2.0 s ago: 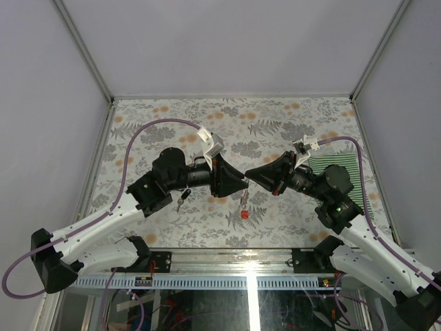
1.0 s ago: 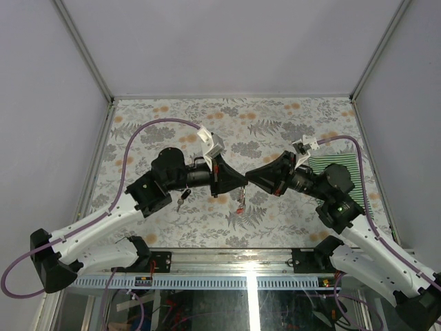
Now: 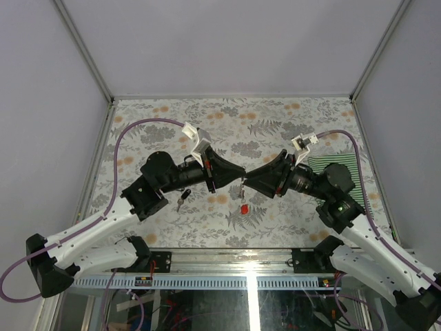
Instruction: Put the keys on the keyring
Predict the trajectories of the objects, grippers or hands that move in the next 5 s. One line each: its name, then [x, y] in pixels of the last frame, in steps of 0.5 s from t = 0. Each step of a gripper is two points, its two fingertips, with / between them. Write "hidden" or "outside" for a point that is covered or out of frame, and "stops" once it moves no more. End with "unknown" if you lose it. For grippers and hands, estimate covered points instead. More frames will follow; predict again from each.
large metal keyring: [243, 183] [242, 183] [242, 181] [246, 179] [249, 171] [257, 167] [256, 172] [253, 173] [250, 174] [247, 187] [241, 191]
key with red tag: [244, 208] [239, 201] [240, 200] [245, 199] [249, 189] [261, 184] [261, 189] [260, 190] [260, 190] [241, 215] [239, 221]
robot's left gripper: [247, 171]/[247, 171] [247, 170]/[247, 171] [248, 169]/[248, 170] [246, 169]/[247, 173] [241, 166]/[245, 175] [237, 157]/[246, 171] [244, 164]/[251, 177] [249, 167]/[255, 178] [254, 172]/[254, 172] [246, 176]/[246, 176] [236, 181]/[237, 182]
robot's right gripper: [244, 180]/[245, 174] [240, 181]/[241, 176] [239, 176]/[240, 176] [243, 177]/[243, 177] [248, 175]/[248, 175] [255, 172]/[255, 172] [255, 178]/[255, 178] [253, 178]/[253, 178] [252, 178]/[252, 178] [254, 179]/[261, 170] [251, 174]/[258, 173]

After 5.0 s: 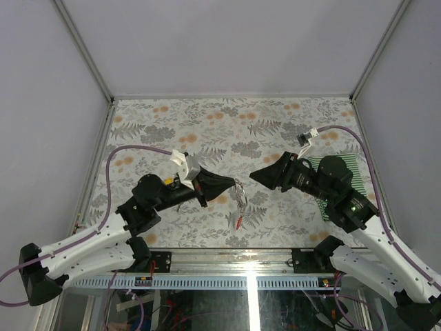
large metal keyring: [240, 191] [238, 186] [238, 183] [241, 185] [242, 188] [241, 186] [241, 184] [249, 179] [255, 177] [260, 182] [263, 184]
key with red tag: [239, 221] [243, 204] [242, 194] [243, 201] [243, 209] [243, 206] [247, 200] [255, 195] [250, 196] [257, 199] [263, 201]
robot's left gripper: [236, 181]/[236, 182] [234, 183]/[234, 183] [233, 181]/[233, 181] [235, 180]/[235, 181] [235, 179]/[235, 180] [236, 179]/[236, 180] [236, 179]/[236, 180] [219, 161]/[227, 174] [206, 164]/[219, 167] [175, 173]/[188, 171] [176, 175]/[187, 175]
robot's right gripper: [251, 174]/[257, 173] [246, 172]/[249, 174] [240, 175]/[242, 178] [240, 174]/[240, 176] [239, 175]/[239, 177] [238, 176]/[238, 177] [238, 176]/[238, 176] [247, 170]/[248, 171] [254, 168]/[255, 169] [260, 175]/[261, 175] [262, 177]/[263, 177]

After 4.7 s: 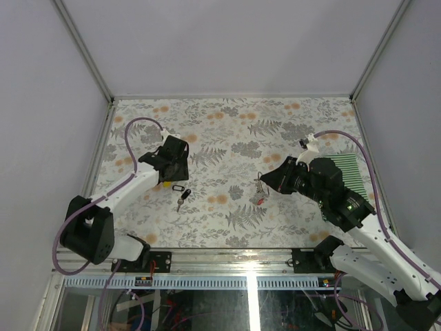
large metal keyring: [263, 184] [263, 184] [263, 185] [262, 185] [262, 186] [262, 186] [263, 184] [262, 178] [260, 174] stops
key with red tag: [260, 201] [265, 201] [263, 203] [256, 204] [255, 204] [259, 204] [262, 200] [259, 197] [258, 193] stops
key with black tag: hidden hidden hidden hidden hidden [192, 170] [204, 173] [227, 177] [242, 178] [249, 178] [251, 177]
robot's left gripper: [173, 177]/[184, 176] [174, 174]/[185, 172] [176, 174]/[184, 173] [177, 174]/[182, 173] [178, 173]/[179, 173] [187, 164]/[187, 164] [205, 166]/[205, 166] [227, 171]/[227, 171] [241, 171]/[241, 171] [248, 173]/[248, 173] [251, 170]/[251, 170]
robot's right gripper: [262, 177]/[263, 177] [263, 177]/[264, 177] [262, 177]/[263, 178] [262, 177]/[263, 177] [261, 178]/[262, 178] [261, 178]/[262, 178] [261, 175]/[262, 174] [261, 173]/[262, 172] [260, 165]/[261, 164] [257, 163]/[258, 162] [256, 164]/[257, 162]

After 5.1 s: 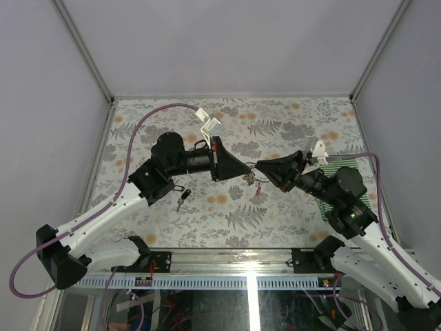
large metal keyring: [258, 172] [258, 172] [258, 172] [258, 172] [258, 171] [257, 170] [256, 171] [255, 175] [253, 178] stops
key with red tag: [258, 191] [259, 191] [258, 193] [260, 193] [259, 191] [256, 190] [253, 191] [253, 195] [255, 197] [252, 198] [252, 201]
key with black tag: [252, 177] [254, 176] [251, 175] [250, 177] [250, 176] [248, 175] [248, 176] [248, 180] [248, 184] [245, 185] [246, 190]
robot's left gripper: [251, 169]/[251, 169] [251, 166]/[251, 166] [248, 163]/[248, 163] [247, 163]/[247, 163] [246, 163]/[246, 163] [246, 163]/[246, 163] [241, 161]/[244, 164] [235, 162]/[241, 170] [237, 167]/[242, 177] [246, 172]/[247, 175] [246, 175]/[247, 175]

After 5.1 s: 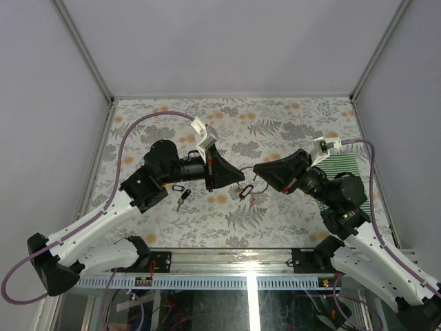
large metal keyring: [252, 180] [244, 175] [230, 165] [228, 168] [228, 171] [229, 173] [221, 165] [210, 161] stops
key with red tag: [252, 201] [245, 195] [232, 184] [226, 181] [228, 185] [235, 193] [223, 179] stops
key with black tag: [246, 192] [248, 186] [228, 183] [223, 181] [225, 183] [233, 190] [224, 177] [222, 171] stops
robot's left gripper: [245, 175]/[245, 175] [238, 172]/[238, 173] [225, 163]/[225, 164] [218, 163]/[219, 163] [223, 171]/[224, 171] [226, 172]/[227, 173] [215, 160]/[216, 160] [205, 157]/[207, 156] [191, 147]/[199, 144] [159, 147]/[181, 146] [139, 168]/[162, 162]
robot's right gripper: [255, 167]/[255, 165] [257, 170]/[263, 162] [265, 171]/[277, 162] [267, 172]/[279, 164] [267, 173]/[280, 165] [268, 174]/[281, 166] [268, 176]/[280, 168] [269, 178]/[281, 170] [273, 178]/[287, 171] [284, 178]/[307, 172] [294, 181]/[318, 178]

